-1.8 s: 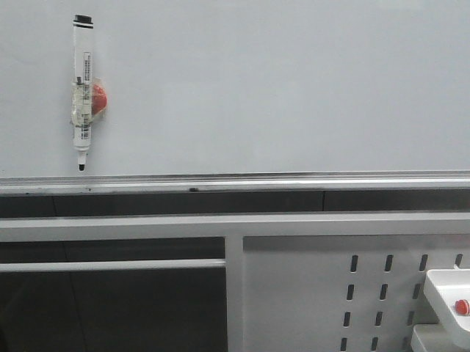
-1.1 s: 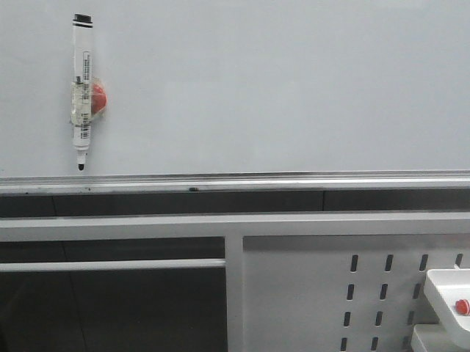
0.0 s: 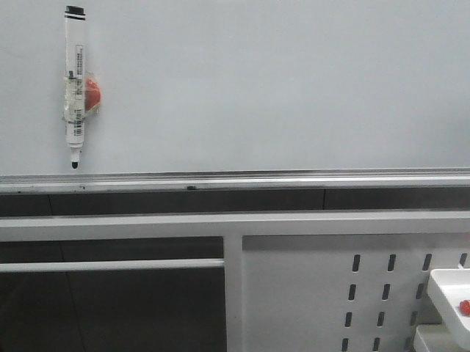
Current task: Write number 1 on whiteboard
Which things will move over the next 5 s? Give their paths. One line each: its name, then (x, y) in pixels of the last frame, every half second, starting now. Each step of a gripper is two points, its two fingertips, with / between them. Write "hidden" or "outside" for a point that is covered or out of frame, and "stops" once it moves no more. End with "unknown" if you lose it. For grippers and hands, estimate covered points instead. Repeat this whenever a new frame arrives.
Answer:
white marker with red magnet: (76, 87) (80, 87) (81, 87) (80, 87) (79, 87) (83, 88) (184, 69) (241, 40) (235, 50) (228, 61) (223, 70)
left gripper: outside outside (15, 79)/(0, 77) (60, 86)/(35, 79) (116, 94)/(78, 82) (114, 89)/(90, 89) (190, 98)/(176, 86) (234, 83)/(222, 62) (225, 97)/(214, 74) (216, 111)/(205, 86) (209, 122)/(198, 95)

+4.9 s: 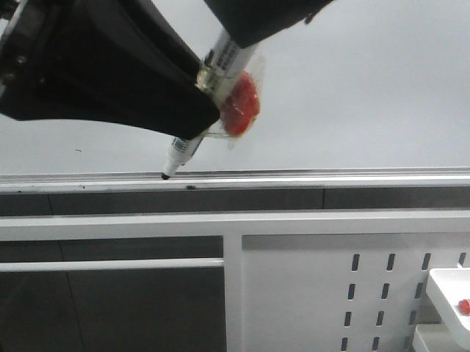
white marker with red magnet: (223, 70) (225, 77) (228, 87) (263, 79) (378, 1) (322, 1) (282, 0) (285, 1) (294, 1) (295, 18) (303, 103)
left gripper: (209, 122)/(198, 95) (207, 132)/(198, 103) (206, 143)/(197, 114) outside outside outside outside outside outside outside outside
right gripper: (235, 38)/(246, 26) (242, 33)/(255, 23) (253, 34)/(268, 23) (304, 23)/(319, 13) outside outside outside outside (344, 0)/(359, 0) (337, 15)/(352, 14) (313, 92)/(329, 84)

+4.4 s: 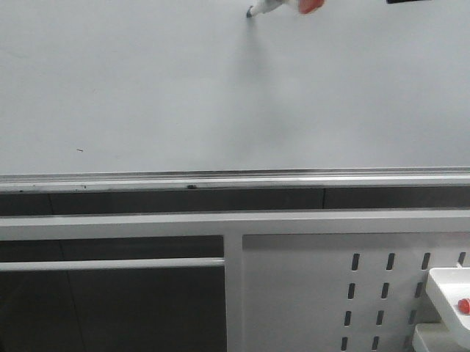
white marker with red magnet: (294, 1) (301, 86) (259, 117) (142, 65) (26, 14) hidden hidden hidden hidden hidden hidden
right gripper: (342, 0)/(356, 0) (318, 77)/(334, 70) (304, 123)/(320, 111) outside outside outside outside outside outside outside outside

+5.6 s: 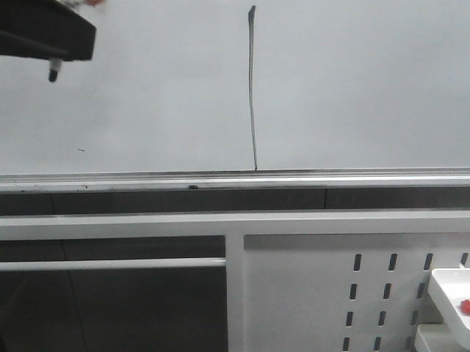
white marker with red magnet: (72, 6) (101, 4) hidden hidden hidden hidden hidden (61, 9) (133, 14) (168, 14) (184, 13)
left gripper: (93, 44)/(65, 40) (131, 28)/(101, 23) outside outside outside outside outside (88, 50)/(64, 51) (154, 59)/(131, 57) (188, 56)/(166, 54) (206, 55)/(182, 54)

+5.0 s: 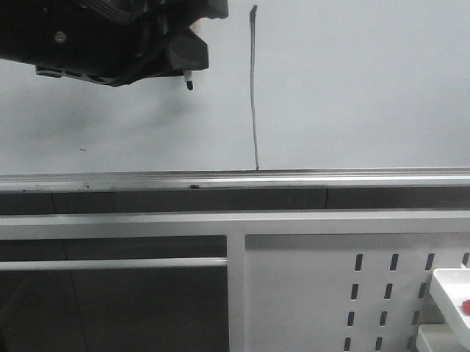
left gripper: (206, 55)/(182, 54) (217, 54)/(175, 60) (212, 43)/(154, 56) (157, 2)/(94, 22) outside outside outside outside outside outside outside

